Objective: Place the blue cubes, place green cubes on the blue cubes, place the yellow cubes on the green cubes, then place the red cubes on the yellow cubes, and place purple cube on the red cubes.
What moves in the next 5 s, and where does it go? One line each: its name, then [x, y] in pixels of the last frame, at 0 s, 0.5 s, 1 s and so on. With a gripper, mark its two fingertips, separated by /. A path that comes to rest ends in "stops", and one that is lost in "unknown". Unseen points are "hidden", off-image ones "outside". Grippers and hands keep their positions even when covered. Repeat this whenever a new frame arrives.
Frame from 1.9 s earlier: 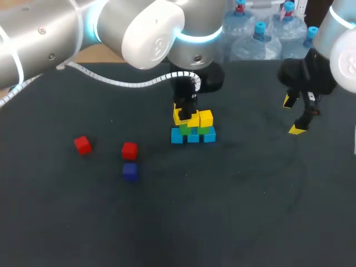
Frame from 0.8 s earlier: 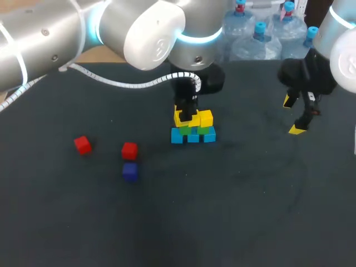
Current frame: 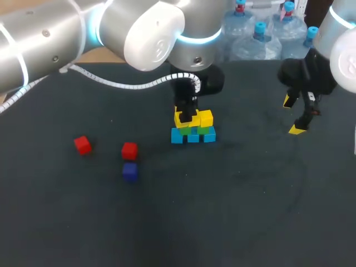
robot's left gripper: [180, 115]/[182, 123] [180, 115]/[183, 123] [179, 115]/[182, 123] [180, 114]/[182, 123] [180, 114]/[183, 123] [179, 109]/[185, 129] [165, 92]/[176, 118] [143, 83]/[158, 110] [133, 84]/[149, 112] [104, 98]/[123, 123] [102, 99]/[120, 125]

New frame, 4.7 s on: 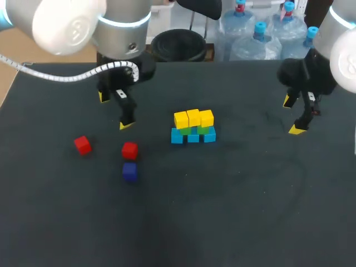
red cube: [83, 145] [83, 145] [83, 145] [83, 145] [83, 145] [83, 145] [83, 145] [83, 145] [86, 147] [96, 115] [112, 104]
robot's left gripper: [106, 100]/[123, 125] [87, 88]/[108, 115] [79, 112]/[96, 137] [71, 125]/[86, 147] [74, 127]/[91, 148] [75, 132]/[92, 154] [74, 135]/[91, 156] [77, 142]/[87, 154] [81, 145]/[86, 152] [88, 109]/[93, 118] [117, 87]/[120, 97]

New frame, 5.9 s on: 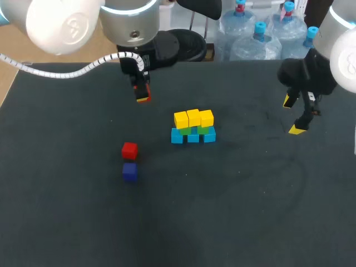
red cube: [142, 94] [166, 100] [190, 105] [195, 112] [194, 114] [192, 112] [189, 110] stops
robot's left gripper: [138, 87]/[141, 98] [173, 88]/[173, 98] [193, 98]/[194, 107] [191, 107]/[193, 116] [193, 112]/[194, 120] [189, 107]/[191, 116] [185, 106]/[186, 114] stops

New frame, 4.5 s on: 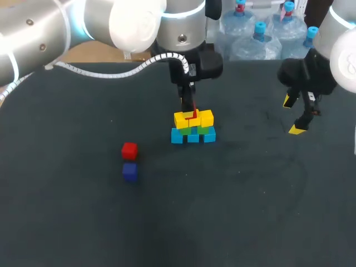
robot's left gripper: [187, 107]/[188, 115] [186, 107]/[188, 115] [187, 104]/[189, 117] [183, 92]/[189, 115] [166, 91]/[175, 116] [147, 96]/[159, 123] [134, 121]/[151, 144] [135, 134]/[155, 155] [127, 141]/[151, 161] [126, 143]/[150, 161] [136, 137]/[157, 157]

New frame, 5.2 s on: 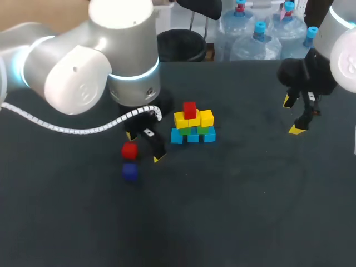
red cube: [130, 151] [130, 151] [130, 151] [130, 151] [130, 151] [130, 151] [129, 151] [134, 150] [149, 146] [169, 141] [191, 146]
robot's left gripper: [134, 138]/[156, 158] [125, 142]/[151, 160] [126, 145]/[152, 161] [122, 150]/[149, 165] [117, 141]/[143, 157] [114, 140]/[140, 156] [119, 143]/[142, 156] [128, 149]/[136, 154] [143, 135]/[149, 143] [169, 128]/[173, 138] [197, 139]/[200, 149]

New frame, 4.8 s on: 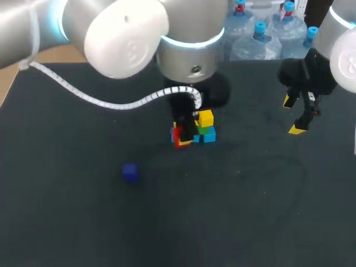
red cube: [181, 137] [206, 158] [230, 179] [238, 197] [241, 207] [246, 207] stops
robot's left gripper: [180, 130]/[184, 141] [210, 155]/[213, 165] [230, 173]/[234, 183] [235, 181]/[240, 191] [226, 173]/[240, 201] [198, 130]/[210, 161] [169, 115]/[183, 148] [139, 127]/[160, 158] [134, 128]/[155, 159] [62, 104]/[93, 134] [22, 129]/[55, 154]

